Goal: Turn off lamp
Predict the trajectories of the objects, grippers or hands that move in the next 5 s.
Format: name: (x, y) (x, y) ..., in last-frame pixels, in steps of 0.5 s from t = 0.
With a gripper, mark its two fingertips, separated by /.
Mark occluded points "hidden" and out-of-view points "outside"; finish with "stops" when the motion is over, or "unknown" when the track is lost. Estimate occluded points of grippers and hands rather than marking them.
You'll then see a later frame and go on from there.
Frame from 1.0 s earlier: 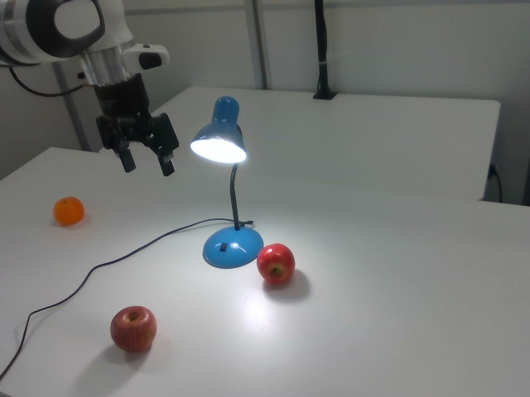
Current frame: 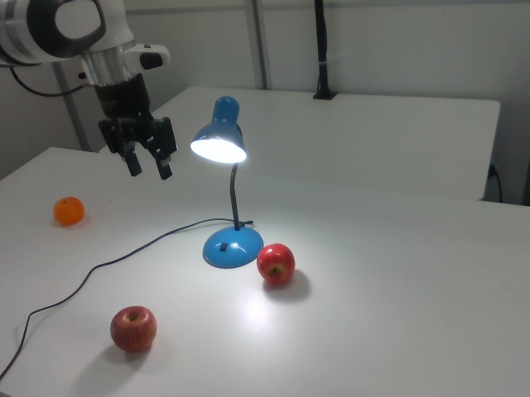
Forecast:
black robot gripper: (136, 174)/(166, 177) (145, 182)/(164, 183) (154, 190)/(162, 189) (168, 218)/(173, 216) (183, 251)/(187, 248) (199, 251)/(204, 249) (216, 251)/(220, 248) (220, 253)/(225, 251) (221, 257)/(225, 255) (221, 261)/(225, 259) (199, 248)/(204, 246)

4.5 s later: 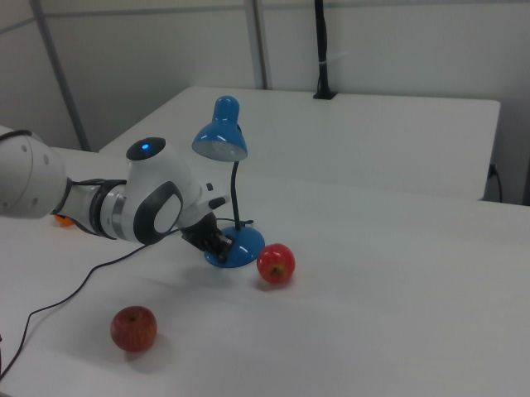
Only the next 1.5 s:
black robot gripper: (221, 261)/(225, 259) (197, 247)/(201, 244) (172, 230)/(178, 228) (145, 184)/(152, 183)

